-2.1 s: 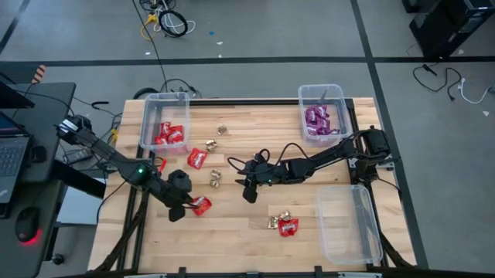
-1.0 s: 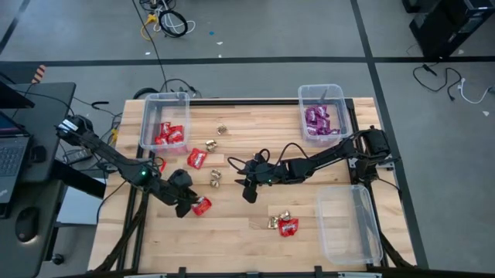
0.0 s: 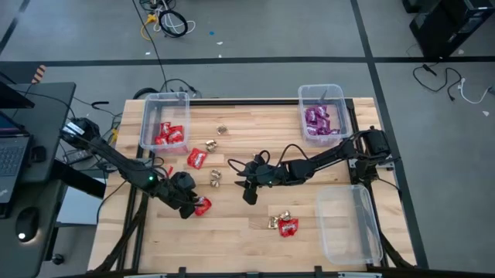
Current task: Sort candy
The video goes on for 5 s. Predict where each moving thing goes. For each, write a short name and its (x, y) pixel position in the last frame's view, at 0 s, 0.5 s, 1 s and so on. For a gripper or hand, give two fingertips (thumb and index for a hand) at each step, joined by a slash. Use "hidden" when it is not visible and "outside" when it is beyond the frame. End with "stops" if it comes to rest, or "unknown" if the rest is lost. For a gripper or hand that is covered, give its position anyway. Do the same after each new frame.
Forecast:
red candy packet: (201, 205) (200, 205) (198, 200) (197, 199) (197, 199) (195, 197) (195, 197) (195, 197) (194, 197) (198, 199) (204, 202)
hand of person in navy top on the left: outside outside (440, 115)/(415, 129) (399, 128)/(385, 138) (357, 141)/(355, 147) (357, 141)/(354, 147) (367, 128)/(365, 134) (401, 116)/(398, 122) (443, 111)/(439, 115) outside outside
hand of person in navy top on the right: outside outside (451, 90)/(454, 100) (439, 79)/(436, 83) (423, 69)/(414, 68) (416, 73)/(406, 73) (416, 74)/(407, 74) (416, 62)/(407, 62) (424, 49)/(418, 52) (445, 58)/(440, 63) (466, 80)/(463, 84)

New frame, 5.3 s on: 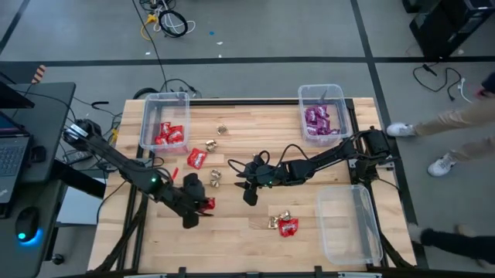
red candy packet: (207, 204) (207, 190) (196, 167) (186, 145) (180, 126) (174, 115) (173, 113) (173, 111) (174, 108) (176, 105) (180, 106)
robot's left gripper: (209, 202)/(209, 205) (212, 191)/(212, 194) (198, 164)/(199, 167) (188, 146)/(188, 147) (181, 125)/(182, 125) (174, 113)/(175, 113) (174, 112)/(174, 112) (174, 111)/(174, 111) (172, 108)/(172, 108) (171, 108)/(171, 108) (175, 107)/(175, 107)

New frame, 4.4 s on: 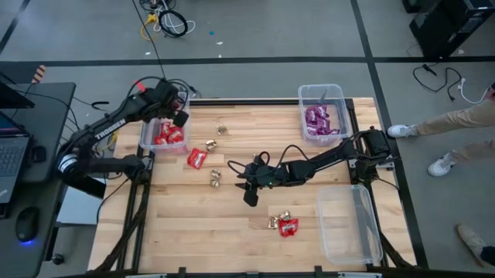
red candy packet: (176, 105) (179, 105) (180, 110) (180, 114) (180, 117) stops
robot's left gripper: (171, 109)/(171, 109) (175, 107)/(175, 107) (176, 112)/(177, 113) (177, 112)/(178, 112) (176, 112)/(178, 112) (176, 111)/(178, 113) (175, 110)/(178, 112) (173, 107)/(175, 108) (176, 103)/(178, 104) (187, 121)/(188, 123) (193, 143)/(193, 145)

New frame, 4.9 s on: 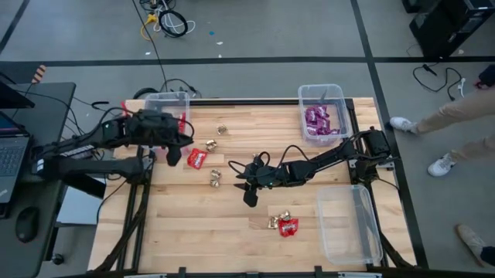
hand of person in navy top on the left: outside outside (448, 92)/(450, 99) (388, 64)/(391, 72) (346, 46)/(347, 54) (323, 36)/(325, 42) (268, 21)/(269, 26) (181, 15)/(183, 20) (119, 9)/(124, 13) (100, 15)/(105, 19) (41, 29)/(45, 34)
hand of person in navy top on the right: (480, 84)/(475, 86) (461, 58)/(456, 60) (449, 42)/(444, 45) outside (360, 2)/(355, 4) outside outside outside outside outside outside
robot's left gripper: (192, 139)/(193, 141) (193, 162)/(193, 164) (189, 170)/(190, 172) (191, 165)/(192, 167) (189, 172)/(190, 174) (193, 175)/(194, 175) (194, 169)/(194, 169) stops

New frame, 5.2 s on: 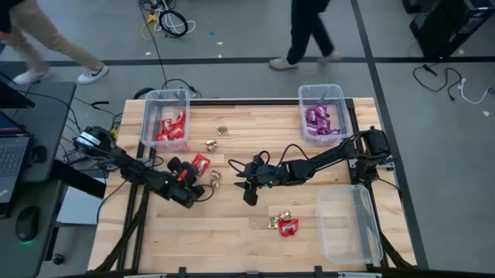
red candy packet: (200, 164) (194, 185) (195, 185) (194, 185) (194, 184) (193, 184) (195, 185) (198, 186) (197, 173) (182, 134) (168, 113)
robot's left gripper: (196, 174)/(196, 174) (190, 193)/(190, 193) (193, 191)/(193, 191) (185, 182)/(187, 184) (183, 182)/(188, 186) (183, 182)/(188, 186) (185, 184)/(186, 185) (193, 188)/(193, 188) (189, 170)/(189, 170) (175, 132)/(175, 132) (160, 115)/(160, 115)

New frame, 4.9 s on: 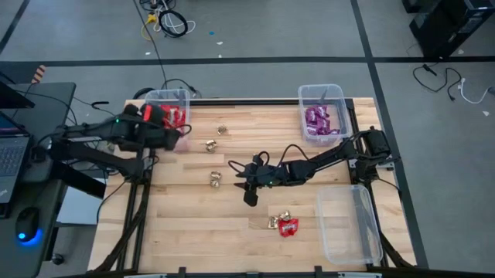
red candy packet: (169, 115) (162, 106) (166, 109) (169, 112) (174, 114) (174, 117) (174, 119) stops
robot's left gripper: (162, 116)/(162, 116) (152, 107)/(152, 107) (157, 109)/(157, 109) (162, 114)/(162, 114) (165, 113)/(165, 114) (166, 113)/(166, 113) (165, 112)/(167, 114) (162, 107)/(165, 109) (177, 112)/(179, 115) (187, 125)/(189, 129) (189, 136)/(191, 140)
robot's right gripper: (234, 184)/(236, 177) (234, 184)/(236, 177) (234, 186)/(236, 179) (234, 186)/(236, 179) (234, 186)/(236, 179) (234, 186)/(236, 179) (234, 186)/(236, 179) (234, 188)/(236, 181) (250, 198)/(250, 189) (273, 216)/(272, 208) (287, 235)/(285, 227)

